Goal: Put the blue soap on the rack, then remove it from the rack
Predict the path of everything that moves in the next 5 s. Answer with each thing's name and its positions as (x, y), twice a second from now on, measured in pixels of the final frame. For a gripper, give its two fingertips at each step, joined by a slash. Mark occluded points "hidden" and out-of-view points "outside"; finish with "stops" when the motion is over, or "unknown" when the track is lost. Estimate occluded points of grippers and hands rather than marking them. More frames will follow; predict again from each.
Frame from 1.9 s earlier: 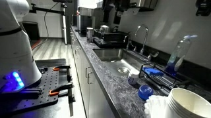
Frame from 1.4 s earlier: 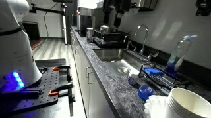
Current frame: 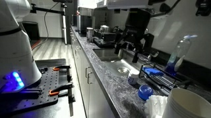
round blue soap container: (145, 92) (145, 92) (145, 92) (145, 92) (145, 92) (145, 92) (145, 92) (151, 87) (157, 79) (157, 72) (156, 72)
gripper: (134, 62)/(117, 54) (133, 71)/(117, 62) (143, 84)/(125, 74) (150, 90)/(131, 79) (152, 93)/(134, 82) (153, 96)/(135, 85) (151, 98)/(135, 88) (155, 97)/(143, 90) (163, 85)/(149, 79) (164, 77)/(150, 72) (163, 77)/(149, 71)

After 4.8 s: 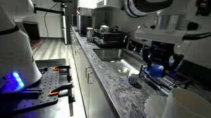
round blue soap container: (156, 71) (156, 73) (162, 77) (167, 76) (168, 78) (169, 80) (170, 83) stops
gripper: (163, 76)/(149, 71) (162, 78)/(149, 73) (167, 82)/(155, 77) (174, 82)/(161, 77) (172, 84)/(160, 78) (172, 85)/(160, 79) (176, 85)/(159, 77) (180, 84)/(160, 75) (185, 77)/(164, 69) (186, 70)/(163, 63) (179, 64)/(156, 58)

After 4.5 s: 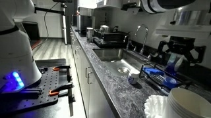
gripper: (186, 70)/(163, 63) (180, 64)/(157, 58) (175, 62)/(152, 57) (171, 61)/(148, 56) (168, 63)/(148, 59) (173, 72)/(152, 66) (175, 80)/(156, 74) (178, 81)/(159, 74) (178, 83)/(160, 77) (179, 85)/(161, 79) (176, 86)/(163, 81)

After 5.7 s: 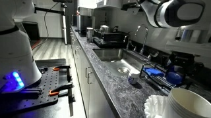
round blue soap container: (174, 78) (171, 72) (159, 72) (154, 75) (149, 77) (147, 83) (146, 87) (145, 89) (145, 91) stops
gripper: (181, 82)/(167, 77) (180, 75)/(165, 70) (167, 76)/(153, 71) (155, 80)/(143, 74) (155, 81)/(143, 75) (154, 87)/(143, 81) (152, 91)/(141, 85) (149, 94)/(139, 87) (150, 94)/(139, 87) (156, 95)/(139, 84) (156, 88)/(137, 77)

